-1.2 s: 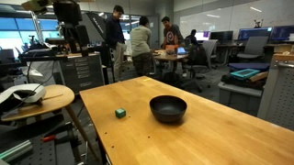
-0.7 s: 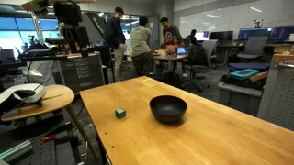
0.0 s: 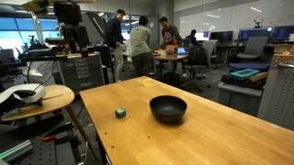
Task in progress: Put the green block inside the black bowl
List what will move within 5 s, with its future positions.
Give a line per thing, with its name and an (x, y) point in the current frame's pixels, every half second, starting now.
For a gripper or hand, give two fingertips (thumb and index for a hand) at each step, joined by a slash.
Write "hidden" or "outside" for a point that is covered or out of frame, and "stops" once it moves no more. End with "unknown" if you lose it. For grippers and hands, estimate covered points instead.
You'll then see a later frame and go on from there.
gripper: (86, 57)/(75, 53) (88, 60)/(78, 56) (100, 71)/(90, 66) (113, 83)/(102, 79) (119, 96)/(108, 91) (121, 104)/(111, 98) (121, 107)/(111, 100) (122, 115)/(112, 106) (121, 118)/(111, 109) (120, 117)/(115, 112) (121, 116)/(116, 112)

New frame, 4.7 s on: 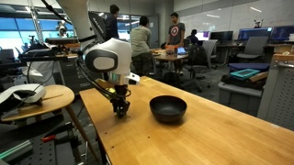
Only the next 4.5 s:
green block: (120, 113) (122, 110) (129, 101) (137, 92) (152, 86) (164, 92) (169, 104) (170, 108) (170, 112) (170, 113)
human hand: outside outside outside (8, 70)/(11, 75) (12, 80)/(25, 78) outside outside outside outside (13, 74)/(25, 71)
gripper: (121, 116)/(116, 112) (122, 114)/(117, 110) (128, 104)/(123, 100) (138, 97)/(133, 93) (153, 89)/(147, 85) (165, 97)/(159, 92) (168, 108)/(163, 102) (170, 112)/(165, 106) (175, 112)/(165, 101) (176, 105)/(165, 94)

